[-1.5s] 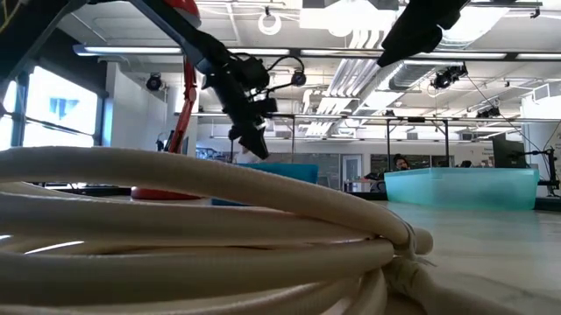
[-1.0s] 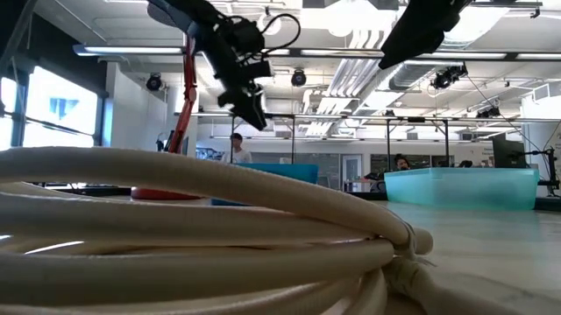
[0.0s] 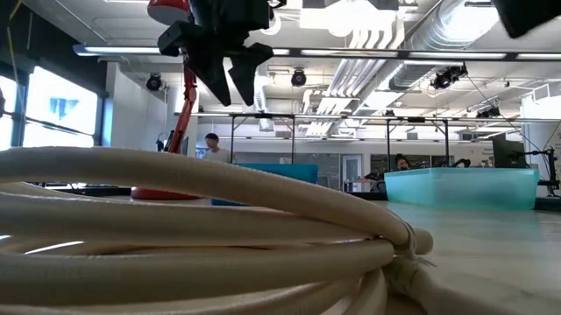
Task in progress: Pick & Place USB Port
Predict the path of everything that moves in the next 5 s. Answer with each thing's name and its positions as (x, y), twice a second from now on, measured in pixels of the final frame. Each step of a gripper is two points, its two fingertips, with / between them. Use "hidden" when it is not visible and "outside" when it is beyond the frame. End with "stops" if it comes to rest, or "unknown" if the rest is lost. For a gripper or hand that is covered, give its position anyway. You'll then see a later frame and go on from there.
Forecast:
small black USB adapter: hidden hidden hidden (522, 184) (495, 155) (454, 137) (464, 198) (469, 202) stops
robot's left gripper: (248, 106)/(226, 106) (245, 115)/(224, 116) (237, 130)/(214, 129) (234, 127)/(209, 125) (199, 116)/(158, 111) (194, 114)/(153, 108) (208, 117)/(172, 118) (146, 110)/(119, 115) (85, 119)/(42, 120) (59, 136)/(10, 139) (52, 136)/(0, 139)
robot's right gripper: outside outside outside outside (456, 103)/(457, 103) (444, 122)/(446, 121) (426, 126)/(437, 126) (369, 48)/(364, 71) (336, 98)/(325, 120) (339, 18)/(313, 80) (287, 111)/(269, 158)

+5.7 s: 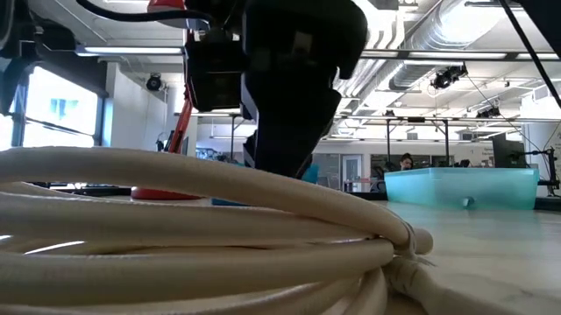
coiled white cable: (219, 241) (241, 203) (262, 166) (273, 100) (269, 20) (275, 41) (269, 38) (264, 36) (245, 45) (251, 61) (274, 83)
robot's left gripper: (7, 112)/outside (42, 115)/outside (54, 132)/outside (145, 73)/(116, 102) outside/(174, 28) outside outside outside outside outside (266, 63)/(266, 63)
robot's right gripper: (266, 227)/(262, 240) (255, 234)/(256, 234) (267, 171)/(267, 171) (281, 54)/(282, 54) outside outside outside outside outside (369, 8)/(372, 8) (382, 15)/(385, 14)

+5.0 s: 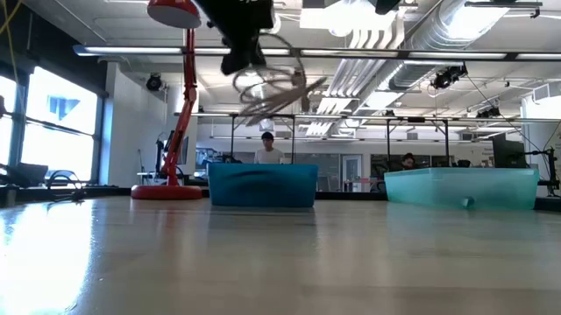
coiled white cable: (274, 83) (270, 105) (265, 128) (263, 138) (259, 136) (256, 140) (245, 140) (242, 141) (250, 144) (246, 143) (239, 151)
robot's left gripper: (266, 63)/(266, 63) (272, 118)/(272, 119) (280, 111)/(279, 118) (285, 100)/(283, 117) (281, 106)/(271, 119) (273, 129)/(261, 134) (274, 135)/(266, 129) (268, 151)/(267, 149) (272, 150)/(266, 152) (271, 137)/(263, 141) (277, 107)/(267, 119)
robot's right gripper: (382, 15)/(385, 14) (381, 14)/(383, 13) (393, 47)/(394, 44) (389, 46)/(390, 43) (389, 47)/(390, 44) (387, 49)/(388, 46) (387, 50)/(387, 48) (385, 50)/(386, 48) stops

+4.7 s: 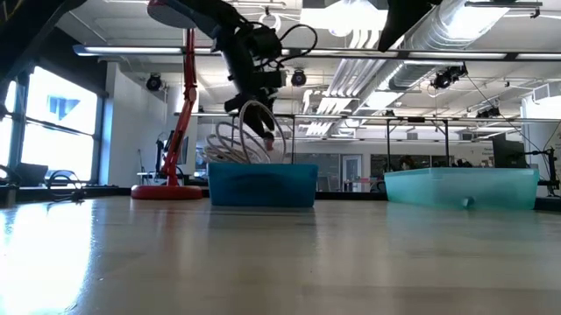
coiled white cable: (245, 143) (236, 156) (235, 157) (235, 157) (235, 157) (245, 152) (263, 146) (267, 144) (262, 144) stops
robot's left gripper: (272, 130)/(262, 137) (274, 92)/(265, 105) (237, 46)/(225, 50) (187, 95)/(176, 94) (184, 164)/(179, 167) (209, 168)/(206, 171) (243, 135)/(239, 138) (224, 162)/(216, 163) (216, 160)/(206, 153) (204, 118)/(192, 113) (190, 18)/(177, 15)
robot's right gripper: (383, 49)/(384, 47) (382, 49)/(383, 47) (393, 52)/(393, 49) (393, 52)/(393, 49) (396, 48)/(396, 46) (393, 47)/(393, 45) (392, 46)/(393, 44) (395, 46)/(395, 44) (395, 46)/(395, 44) (407, 48)/(406, 45) (429, 4)/(429, 5)

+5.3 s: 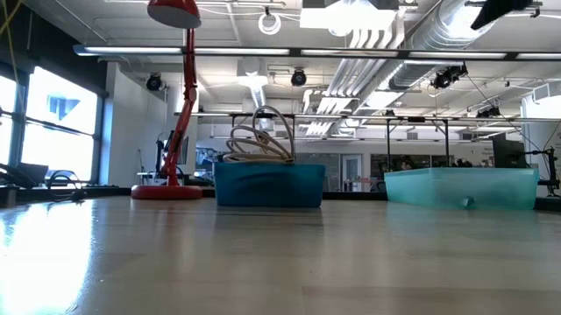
robot's left gripper: outside outside (136, 49)/(113, 59) (137, 69)/(108, 80) (133, 65)/(99, 70) (151, 75)/(136, 77) (151, 82)/(136, 86) (149, 78)/(130, 81) stops
robot's right gripper: (473, 23)/(471, 26) outside (518, 2)/(504, 11) (487, 41)/(476, 47) (457, 63)/(450, 68) (444, 80)/(439, 84) (434, 84)/(430, 87) (437, 74)/(432, 78) (437, 75)/(432, 79) (438, 75)/(433, 79) (429, 78)/(428, 79)

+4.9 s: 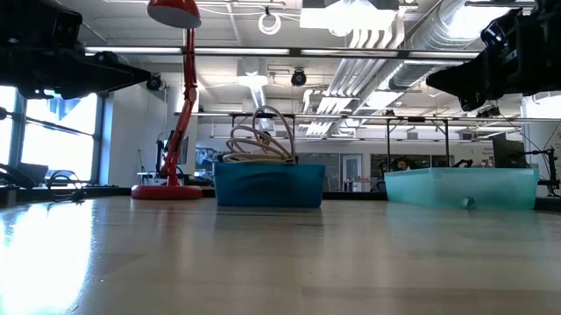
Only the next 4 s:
robot's right gripper: (428, 79)/(427, 80) (432, 81)/(431, 82) (431, 88)/(429, 89) (431, 94)/(430, 95) stops

